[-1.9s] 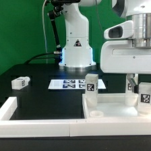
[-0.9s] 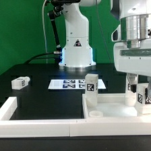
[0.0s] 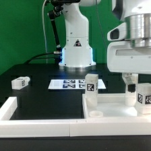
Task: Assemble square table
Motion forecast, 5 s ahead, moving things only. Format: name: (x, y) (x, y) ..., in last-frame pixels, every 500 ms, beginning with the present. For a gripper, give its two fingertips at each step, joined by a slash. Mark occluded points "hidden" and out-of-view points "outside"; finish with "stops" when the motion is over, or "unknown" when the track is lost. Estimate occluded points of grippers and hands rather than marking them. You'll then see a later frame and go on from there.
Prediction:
gripper: (135, 91)/outside (136, 93)/outside (142, 94)/outside (134, 100)/outside (139, 100)/outside (140, 100)/outside (136, 100)/(145, 102) (142, 98)/(145, 101) (139, 92)/outside (133, 94)/outside (141, 94)/outside

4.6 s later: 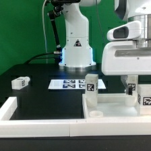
white table leg: (146, 100) (145, 100) (145, 100) (145, 100) (146, 100) (146, 101) (146, 101) (144, 101) (143, 101) (142, 101) (141, 100)
white square tabletop: (117, 108) (117, 108) (117, 108) (117, 108) (117, 108) (117, 108) (117, 108) (117, 108) (116, 107) (115, 107) (114, 106)
gripper: (133, 94)/outside (140, 95)/outside (141, 94)/(148, 97) (143, 94)/(146, 97) (143, 91)/outside (131, 95)/outside (137, 96)/outside (138, 95)/(150, 97) (140, 94)/(144, 97) (142, 94)/(139, 97) (139, 94)/(135, 96)

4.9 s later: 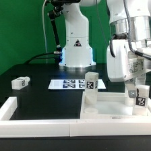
gripper: (140, 94)/(135, 96) (139, 86)/(132, 90) (128, 75)/(122, 77) (127, 75)/(121, 76) (111, 65)/(113, 63) (89, 64)/(101, 59) (65, 62)/(84, 59) (50, 63)/(71, 60) (32, 61)/(53, 60) (25, 72)/(44, 70) (16, 77)/(34, 75)

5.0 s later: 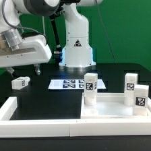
white table leg: (21, 83) (21, 83) (21, 83) (21, 83) (22, 83) (27, 74) (31, 66) (34, 61) (31, 54) (51, 52) (49, 48)
gripper: (16, 77)/(34, 75) (4, 74)/(21, 73) (7, 78)/(24, 77) (14, 81)/(29, 81) (18, 81)/(25, 81) (18, 81)/(25, 81) (27, 61)/(34, 60) (31, 58)/(39, 57) (26, 52)/(35, 50) (42, 48)/(54, 47) (42, 42)/(53, 42)

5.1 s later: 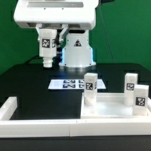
white table leg: (141, 100) (141, 100) (141, 100) (141, 100) (141, 100) (141, 100) (139, 100) (137, 101) stops
white table leg: (48, 47) (84, 67) (90, 72) (86, 82) (89, 88) (92, 92) (90, 95) (88, 97) stops
gripper: (43, 42)/(55, 43) (79, 63)/(91, 62) (85, 64)/(98, 64) (82, 78)/(94, 79) (83, 82)/(95, 83) (89, 86)/(101, 87) (84, 90)/(97, 91) (84, 92)/(96, 93) (77, 91)/(104, 93) (76, 92)/(104, 94) (78, 81)/(105, 79)

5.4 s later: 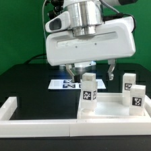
white table leg: (137, 101) (137, 101) (140, 100) (142, 100) (143, 100) (143, 100) (143, 100) (145, 100) stops
white table leg: (89, 98) (90, 98) (91, 98) (95, 100) (95, 100) (94, 100) (94, 100) (95, 100) (95, 100) stops
white square tabletop: (111, 107) (111, 107) (112, 107) (113, 107) (114, 107) (114, 107) (114, 107) (116, 108) stops
gripper: (79, 82)/(106, 80) (80, 88)/(105, 88) (88, 88)/(97, 89) (97, 89)/(98, 92) (99, 90)/(101, 93) (94, 92)/(112, 95) (84, 94)/(109, 96) (92, 95)/(101, 96) (100, 95)/(100, 98) (100, 94)/(102, 100) (100, 94)/(102, 100)

